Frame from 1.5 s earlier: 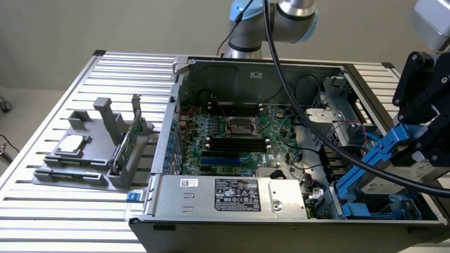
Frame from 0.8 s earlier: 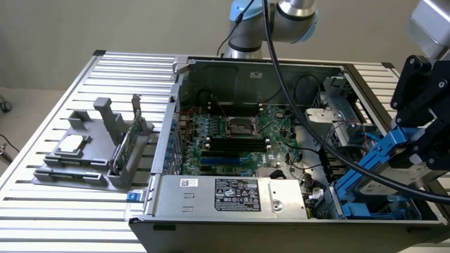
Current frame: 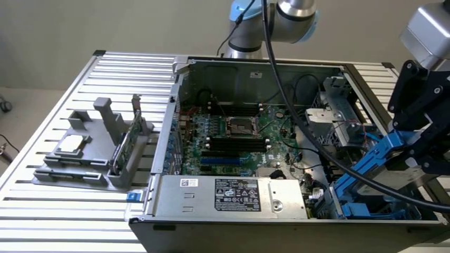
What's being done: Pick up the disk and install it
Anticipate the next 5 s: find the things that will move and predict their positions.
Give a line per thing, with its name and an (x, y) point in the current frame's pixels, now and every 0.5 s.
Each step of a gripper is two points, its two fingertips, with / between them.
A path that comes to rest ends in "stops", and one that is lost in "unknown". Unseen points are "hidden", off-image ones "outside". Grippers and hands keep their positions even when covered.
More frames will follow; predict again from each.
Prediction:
hard disk in blue caddy: (381, 169) (379, 172) (377, 174) (375, 177) (373, 181) (370, 189) (368, 196) stops
gripper: (386, 154)/(394, 171) (383, 156)/(392, 173) (381, 158)/(389, 174) (379, 160)/(386, 177) (376, 162)/(384, 179) (373, 160)/(384, 183) (373, 159)/(386, 185) (384, 159)/(397, 185) (389, 159)/(403, 185) (387, 163)/(395, 178) (386, 171)/(387, 173)

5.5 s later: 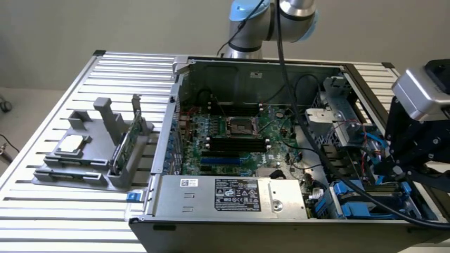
gripper: (384, 174)/(384, 175) (382, 177)/(382, 177) (380, 179)/(381, 180) (378, 182)/(378, 183) (375, 185)/(375, 185) (372, 188)/(372, 188) (371, 189)/(371, 189) (370, 190)/(370, 190) (372, 187)/(372, 188) (378, 182)/(378, 182) (383, 177)/(383, 178)

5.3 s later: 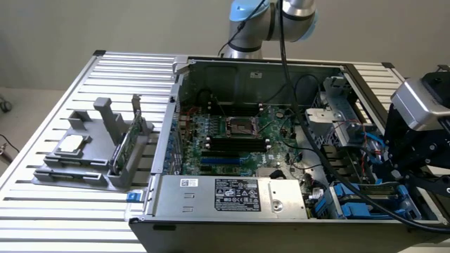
gripper: (383, 177)/(383, 178) (383, 177)/(383, 178) (383, 177)/(383, 178) (383, 177)/(383, 178) (384, 177)/(384, 177) (384, 173)/(384, 174) (384, 171)/(384, 171) (386, 170)/(386, 170) (387, 170)/(387, 170) stops

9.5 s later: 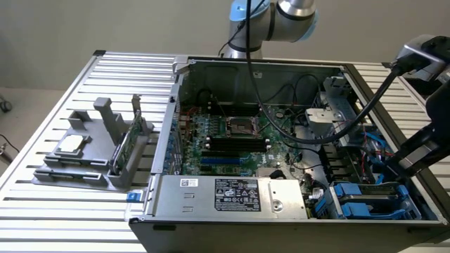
gripper: (388, 177)/(388, 177) (388, 178)/(388, 178) (388, 179)/(388, 180) (389, 181)/(388, 181) (393, 182)/(384, 184) (396, 184)/(382, 185) (396, 186)/(382, 186) (397, 188)/(382, 187) (398, 190)/(383, 188) (398, 192)/(384, 189) (396, 193)/(388, 191)

